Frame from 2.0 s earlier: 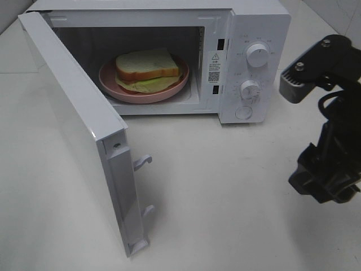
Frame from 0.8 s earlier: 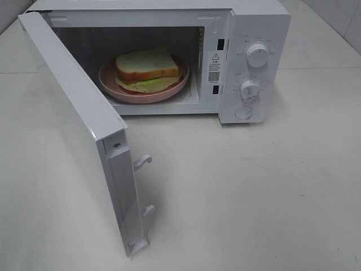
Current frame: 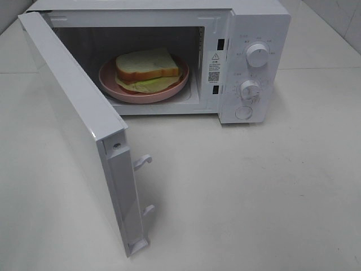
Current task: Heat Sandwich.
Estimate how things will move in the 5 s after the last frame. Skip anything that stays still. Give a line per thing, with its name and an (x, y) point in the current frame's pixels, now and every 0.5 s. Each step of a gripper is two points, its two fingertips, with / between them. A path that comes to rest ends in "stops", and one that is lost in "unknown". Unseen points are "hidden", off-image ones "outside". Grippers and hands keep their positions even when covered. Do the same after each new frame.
left gripper: outside outside outside outside outside outside outside outside outside (20, 96)/(23, 99) (40, 92)/(43, 95)

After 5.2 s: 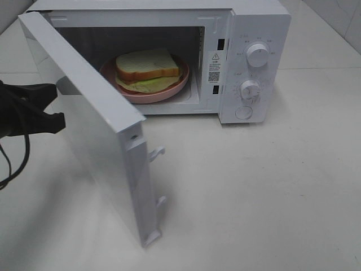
white microwave door: (90, 126) (128, 93) (132, 72) (132, 71) stops
left gripper: (53, 89)/(56, 92) (102, 90)/(105, 93) (139, 62)/(143, 64) (169, 50)/(173, 53) (186, 51)/(190, 53) (197, 52)/(201, 54) (198, 55)/(202, 56) (198, 70)/(202, 72) (203, 110)/(206, 112) (183, 143)/(187, 146) (109, 137)/(112, 140)

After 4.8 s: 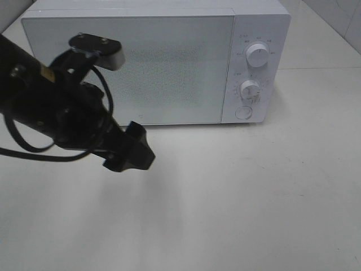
left gripper: (149, 158)/(153, 160) (49, 107)/(52, 110) outside outside outside outside outside outside outside outside outside

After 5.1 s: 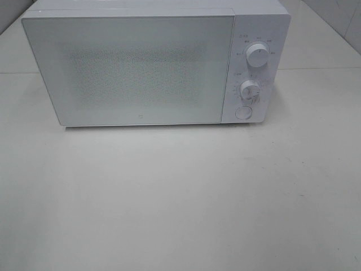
right gripper: outside outside (350, 66)/(353, 62) (330, 65)/(333, 62) (296, 63)/(301, 61) (275, 81)/(286, 80) (258, 103)/(276, 104) (249, 104)/(271, 104) (241, 99)/(268, 99) (234, 94)/(265, 94) (231, 91)/(264, 92)

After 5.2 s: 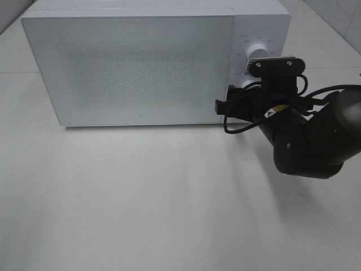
right gripper: (231, 91)/(264, 91) (237, 90)/(260, 91) (240, 89)/(258, 91) (242, 86)/(257, 93) (246, 83)/(253, 97) (250, 82)/(249, 98) (252, 81)/(247, 98) (250, 79)/(245, 100) (244, 73)/(239, 109) (246, 73)/(241, 114) (240, 88)/(251, 127)

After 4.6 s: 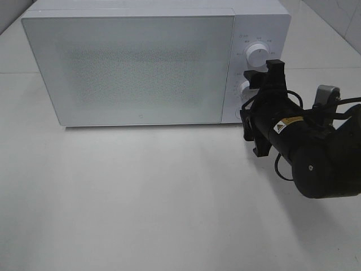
right gripper: (247, 75)/(243, 114) (238, 93)/(254, 132) (245, 110)/(262, 132) (256, 130)/(262, 132) (293, 134)/(296, 131) outside outside outside outside outside outside

